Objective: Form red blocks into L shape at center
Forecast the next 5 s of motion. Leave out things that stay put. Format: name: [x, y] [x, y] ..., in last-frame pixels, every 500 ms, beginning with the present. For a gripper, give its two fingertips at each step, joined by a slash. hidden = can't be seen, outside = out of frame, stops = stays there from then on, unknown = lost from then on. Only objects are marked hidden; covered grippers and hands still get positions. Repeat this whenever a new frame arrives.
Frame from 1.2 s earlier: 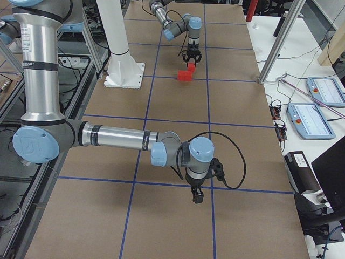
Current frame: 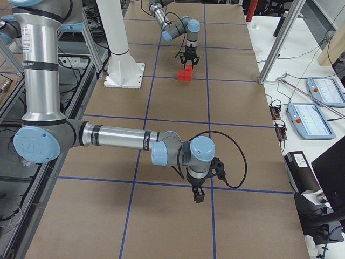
robot's left gripper: [191, 70]/[185, 69] [191, 70]/[184, 69] [190, 71]/[183, 70] [189, 71]/[183, 71] [189, 72]/[182, 71] [189, 72]/[182, 71] [189, 72]/[182, 71] [192, 70]/[180, 69] [197, 64]/[185, 64] [210, 47]/[200, 50] [207, 24]/[202, 28]

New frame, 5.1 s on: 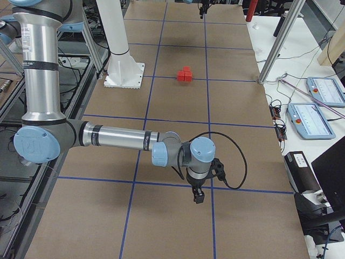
robot's left gripper: [206, 18]/[201, 23] [198, 2]/[196, 6] outside stops

